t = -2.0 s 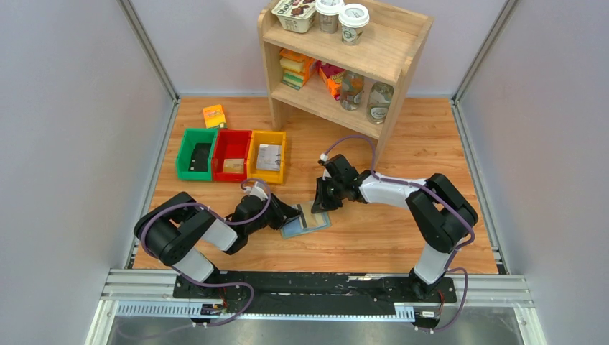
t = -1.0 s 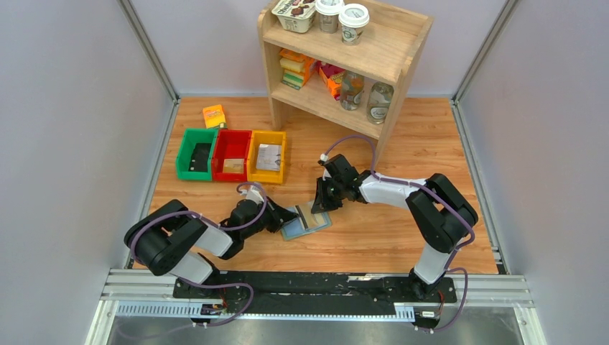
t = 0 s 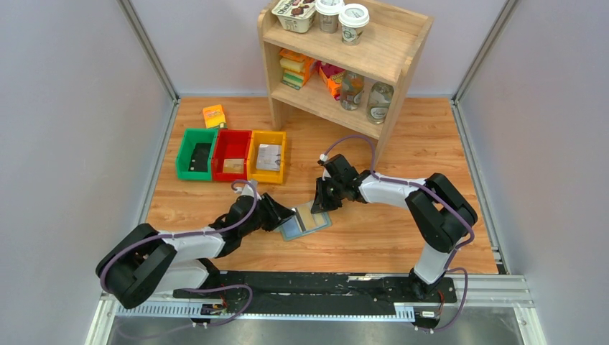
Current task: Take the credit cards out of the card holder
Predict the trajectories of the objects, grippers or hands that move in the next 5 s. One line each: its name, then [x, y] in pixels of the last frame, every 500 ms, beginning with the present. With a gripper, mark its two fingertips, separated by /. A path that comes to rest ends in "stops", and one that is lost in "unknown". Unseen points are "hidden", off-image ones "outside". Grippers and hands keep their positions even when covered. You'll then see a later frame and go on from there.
gold card with black stripe: [310, 216] [310, 216] [310, 216] [310, 216] [311, 216] [311, 216] [308, 217] [302, 217] [292, 212] [280, 200] [276, 194]
robot's left gripper: [291, 216]/[295, 212] [294, 218]/[299, 214] [300, 217]/[304, 213] [300, 215]/[302, 213] [302, 213]/[304, 211] [307, 211]/[309, 209] [304, 215]/[305, 215] [301, 217]/[301, 216] [293, 215]/[293, 215] [275, 200]/[275, 200] [273, 194]/[273, 194]
robot's right gripper: [313, 212]/[314, 212] [313, 212]/[314, 212] [313, 212]/[313, 212] [313, 212]/[313, 212] [313, 211]/[314, 211] [314, 211]/[314, 211] [313, 211]/[314, 211] [313, 211]/[314, 211] [313, 211]/[314, 211] [316, 210]/[319, 210] [301, 200]/[316, 186]

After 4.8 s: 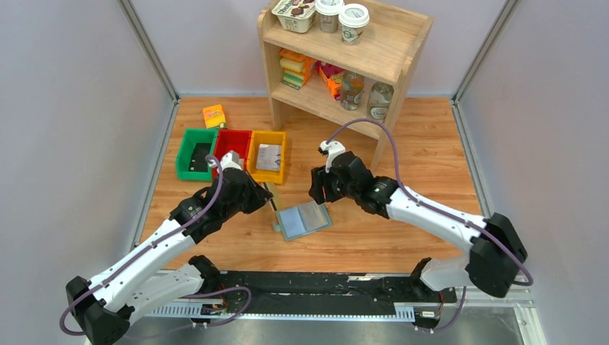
gold card with black stripe: [273, 197] [281, 188] [283, 187] hidden [300, 171] [304, 172] [304, 177] [306, 178] [307, 177] [309, 176] [298, 172]
robot's left gripper: [271, 194]/[271, 194] [280, 188]/[280, 188] [286, 188]/[286, 188] [283, 186]/[288, 182] [275, 173]/[281, 169] [284, 183]/[291, 182] [289, 177]/[294, 178] [288, 181]/[293, 180] [296, 179]/[300, 178] [305, 179]/[306, 179] [300, 174]/[300, 174]
robot's right gripper: [310, 193]/[324, 187] [287, 218]/[300, 197] [285, 203]/[290, 197] [291, 190]/[291, 190] [301, 182]/[301, 182] [313, 178]/[313, 178] [310, 180]/[310, 180] [314, 179]/[314, 179] [313, 180]/[313, 180] [316, 179]/[316, 179] [323, 179]/[331, 181]

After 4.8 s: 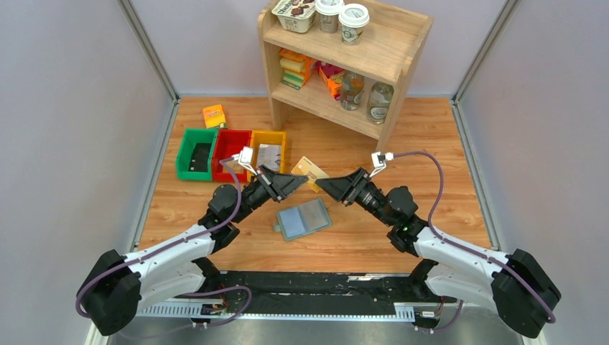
gold card with black stripe: [310, 173] [271, 167] [231, 161] stops
robot's left gripper: [305, 176]/[305, 176] [265, 157]/[265, 157] [228, 161]/[228, 161] [230, 148]/[230, 148] [230, 159]/[232, 152] [229, 164]/[233, 157] [277, 203]/[284, 201] [277, 220]/[284, 218] [277, 228]/[282, 227] [286, 227]/[289, 226] [289, 227]/[292, 226]
robot's right gripper: [317, 179]/[321, 180] [345, 182]/[360, 181] [350, 196]/[372, 191] [353, 197]/[376, 191] [356, 196]/[379, 190] [341, 202]/[363, 195] [317, 207]/[333, 204] [307, 218]/[322, 215] [307, 223]/[322, 220] [297, 224]/[311, 220] [297, 214]/[314, 209]

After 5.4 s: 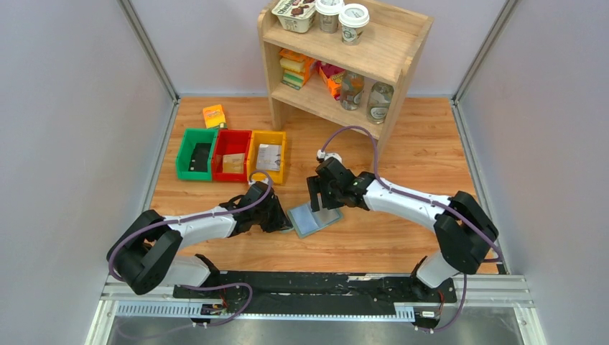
robot's left gripper: [289, 227]/[292, 226] [290, 227]/[293, 226] [290, 227]/[293, 226] [291, 227]/[294, 226] [283, 229]/[287, 227] [288, 212]/[294, 209] [303, 216]/[309, 212] [308, 213]/[313, 209] [311, 209]/[313, 207] stops
robot's right gripper: [313, 206]/[334, 201] [313, 214]/[334, 209] [313, 217]/[331, 213] [304, 222]/[319, 218] [292, 224]/[306, 219] [318, 204]/[326, 203] [322, 207]/[326, 207] stops

